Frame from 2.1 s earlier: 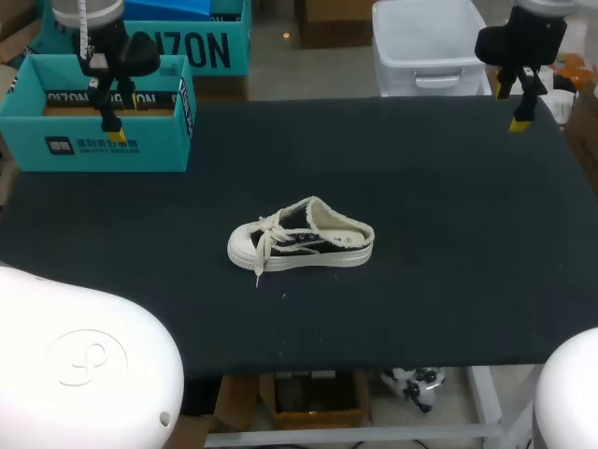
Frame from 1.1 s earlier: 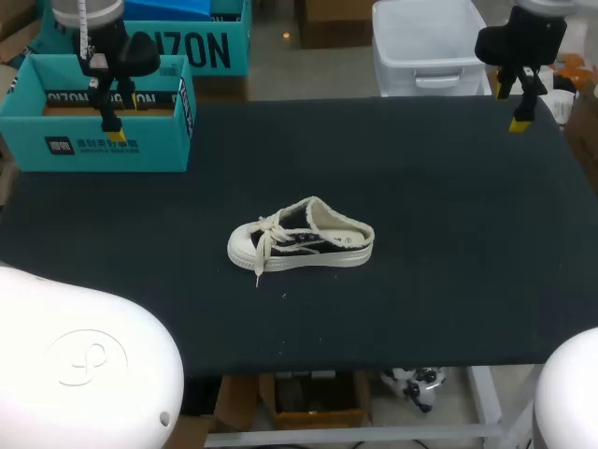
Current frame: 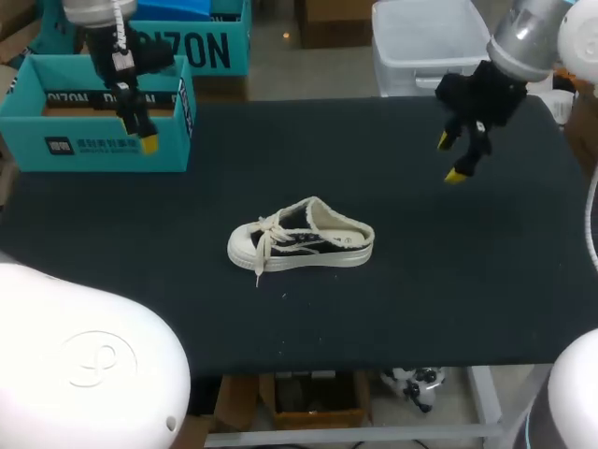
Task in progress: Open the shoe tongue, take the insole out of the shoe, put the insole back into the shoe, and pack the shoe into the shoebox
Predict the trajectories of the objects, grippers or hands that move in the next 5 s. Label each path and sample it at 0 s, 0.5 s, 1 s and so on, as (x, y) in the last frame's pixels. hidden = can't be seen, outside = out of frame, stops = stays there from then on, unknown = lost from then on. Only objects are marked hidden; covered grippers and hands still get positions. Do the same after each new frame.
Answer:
robot's left gripper: (142, 134) (153, 151) (155, 155) (190, 157) (210, 173) (219, 182) (226, 187) (231, 191) (242, 195) (271, 195) (294, 200)
robot's right gripper: (450, 158) (426, 193) (427, 195) (395, 214) (382, 227) (373, 236) (363, 239) (357, 243) stops

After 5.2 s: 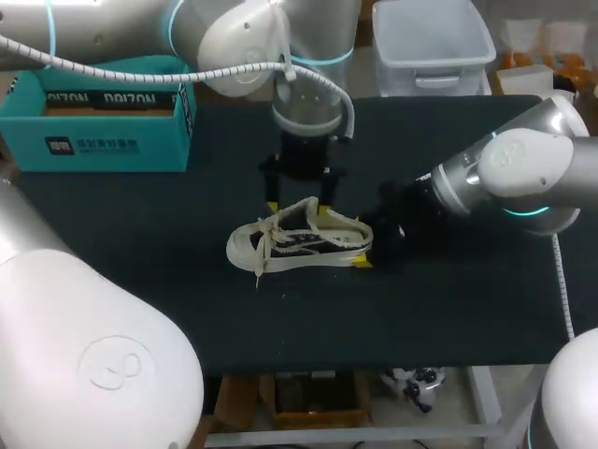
robot's left gripper: (297, 205) (302, 216) (291, 212) (261, 205) (238, 216) (237, 221) (243, 214) (262, 190) (274, 185) stops
robot's right gripper: (357, 245) (357, 245) (356, 245) (355, 245) (351, 245) (352, 245) (354, 245) (354, 245) (351, 245) (343, 245) (344, 246)

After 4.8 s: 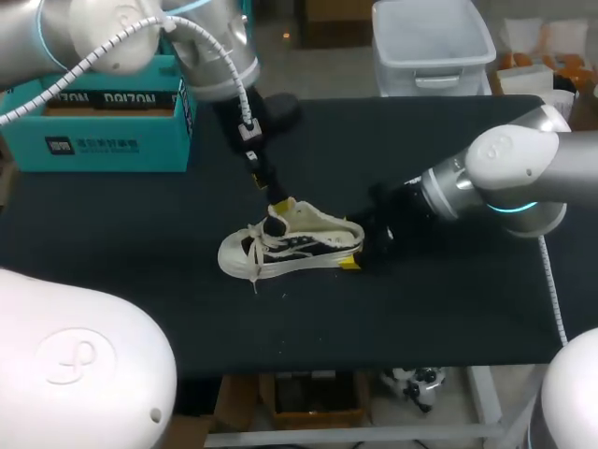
robot's left gripper: (273, 191) (281, 188) (296, 182) (305, 194) (303, 220) (307, 237) (305, 250) (299, 253) (297, 258) stops

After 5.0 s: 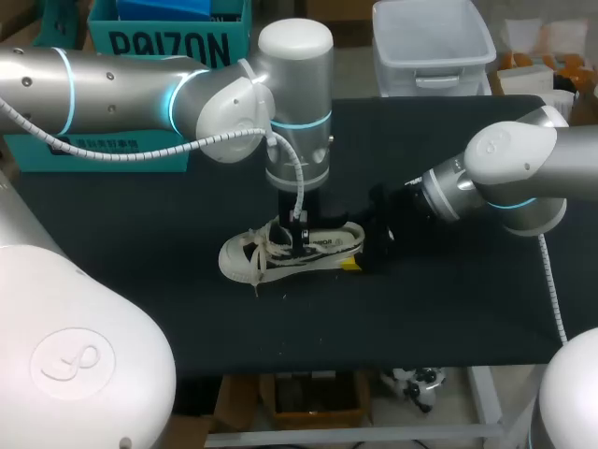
robot's left gripper: (301, 258) (303, 257) (304, 249) (307, 244) (307, 239) (306, 237) (311, 227) (318, 211) (307, 227) (310, 240) (309, 254)

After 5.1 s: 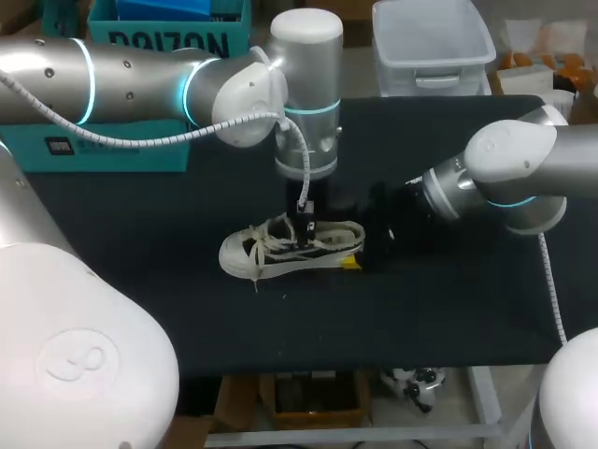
blue and white insole: (293, 250) (293, 250) (293, 249) (294, 247) (295, 244) (295, 244) (295, 243) (296, 241) (299, 237) (305, 233) (314, 226)
robot's left gripper: (308, 254) (306, 255) (304, 251) (305, 245) (309, 240) (309, 237) (309, 235) (310, 234) (321, 218) (324, 208) (329, 206)

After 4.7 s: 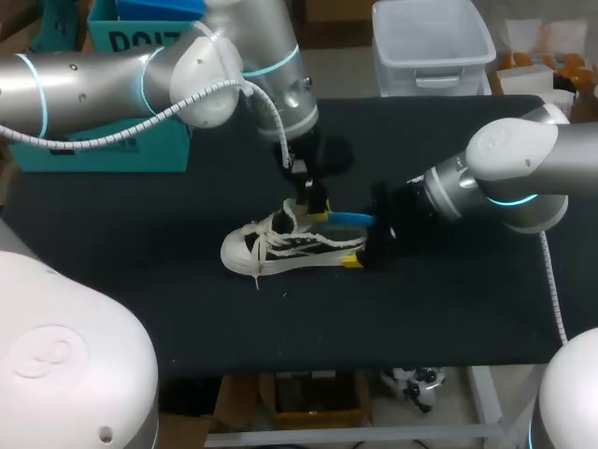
black and white canvas shoe: (293, 240) (293, 240) (293, 240) (293, 240) (293, 240) (293, 240) (293, 240) (293, 240) (293, 240) (297, 238) (306, 231)
blue and white insole: (307, 231) (319, 223) (318, 211) (317, 199) (297, 181) (259, 180) (217, 193) (194, 203) (184, 208) (190, 204) (206, 191)
robot's left gripper: (325, 210) (333, 199) (326, 188) (329, 172) (295, 154) (259, 158) (212, 172) (181, 183) (176, 188) (178, 187) (196, 169)
robot's right gripper: (346, 244) (346, 245) (347, 245) (369, 239) (386, 203) (363, 180) (332, 181) (312, 197) (306, 206) (305, 206) (318, 202)

